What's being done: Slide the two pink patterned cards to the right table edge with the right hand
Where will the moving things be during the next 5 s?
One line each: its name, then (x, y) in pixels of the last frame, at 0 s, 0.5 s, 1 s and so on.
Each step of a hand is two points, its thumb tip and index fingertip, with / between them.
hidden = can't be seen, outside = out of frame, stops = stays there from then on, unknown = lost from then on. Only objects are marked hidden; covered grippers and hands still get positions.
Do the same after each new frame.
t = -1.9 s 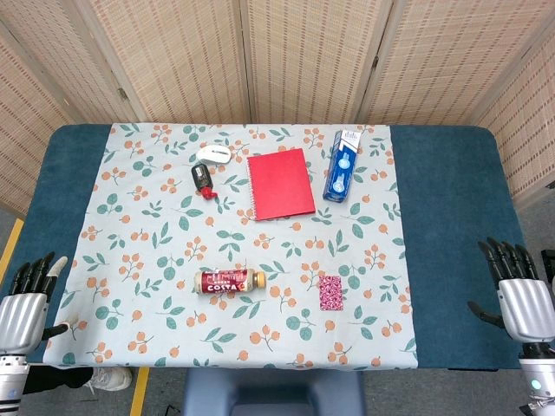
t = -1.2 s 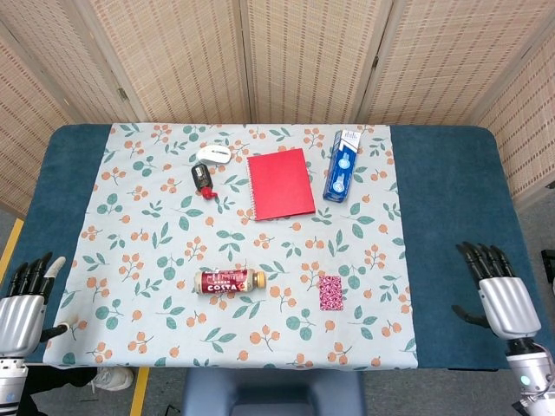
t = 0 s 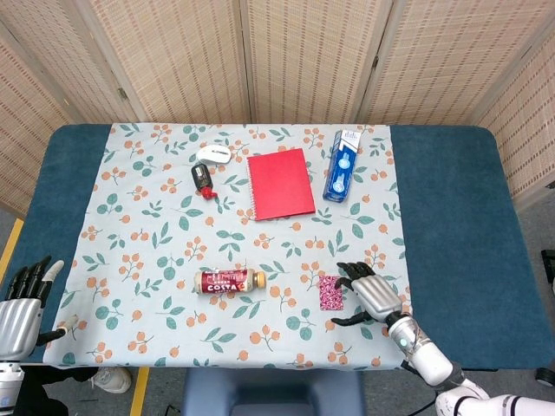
pink patterned card: (331, 293) (331, 293) (349, 292) (363, 292) (365, 292) (365, 292) (365, 292) (371, 290) stops
left robot hand: (75, 317)/(62, 262) (72, 322)/(59, 265) (73, 324)/(61, 265) stops
right robot hand: (331, 320)/(336, 286) (320, 326)/(324, 292) (336, 326)/(342, 293) (353, 324)/(360, 292) (345, 320)/(353, 289) (352, 317)/(361, 287) (346, 317)/(354, 287) (348, 317)/(356, 287) (333, 322)/(340, 290) (335, 332)/(341, 299) (347, 330)/(353, 297)

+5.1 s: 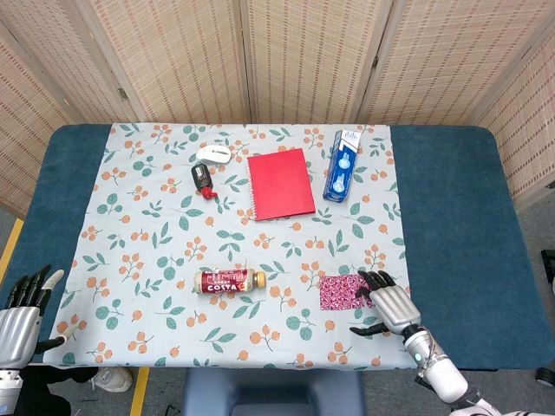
pink patterned card: (351, 292) (352, 292) (352, 292) (352, 292) (352, 292) (357, 291) (357, 291) (357, 291) (357, 291) (357, 291) (365, 290)
right robot hand: (349, 328)/(356, 296) (359, 319)/(368, 289) (366, 314)/(375, 284) (353, 314)/(361, 284) (347, 314)/(355, 283) (346, 315)/(354, 283) (333, 311)/(338, 276) (336, 312)/(335, 274) (349, 320)/(348, 279) (356, 320)/(355, 281) (365, 318)/(366, 280)

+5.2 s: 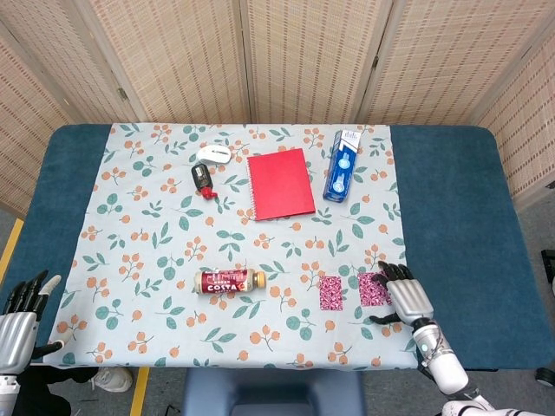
pink patterned card: (384, 288) hidden (401, 286) (401, 286) (401, 286) hidden hidden (401, 286) hidden hidden hidden
pink patterned card: (370, 289) (376, 289) (361, 293) stops
pink patterned card: (331, 293) (331, 293) (331, 293) (331, 293) (331, 293) (349, 288) (374, 283) (399, 285) stops
left robot hand: (72, 331)/(60, 276) (65, 344)/(62, 276) (70, 334)/(59, 277) (70, 333)/(57, 278) (69, 334)/(56, 278) (70, 334)/(57, 278) (71, 334)/(59, 278) (71, 338)/(61, 278) stops
right robot hand: (369, 317)/(372, 279) (376, 316)/(379, 279) (358, 319)/(360, 280) (337, 314)/(336, 276) (330, 312)/(330, 275) (349, 306)/(347, 269) (375, 300)/(371, 264) (400, 301)/(397, 267) (400, 302)/(395, 267) (403, 304)/(396, 265) (396, 309)/(386, 267)

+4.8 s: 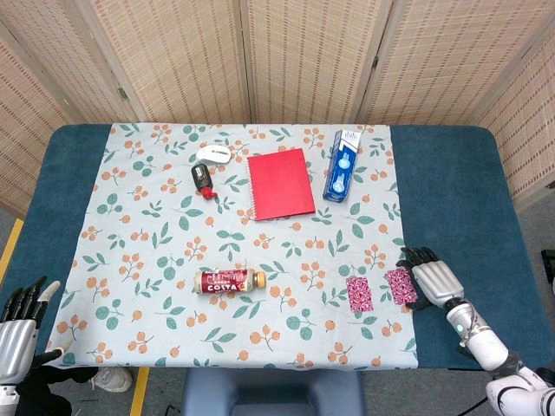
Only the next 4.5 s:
pink patterned card: (359, 294) (359, 294) (359, 294) (360, 295) (365, 295) (392, 288) (399, 287) stops
right robot hand: (406, 304)/(396, 264) (382, 315)/(369, 271) (362, 316)/(352, 274) (360, 314)/(353, 275) (367, 312)/(362, 276) (394, 305)/(390, 270) (400, 303)/(396, 269) (403, 304)/(397, 266) (405, 304)/(399, 263) (446, 301)/(448, 255)

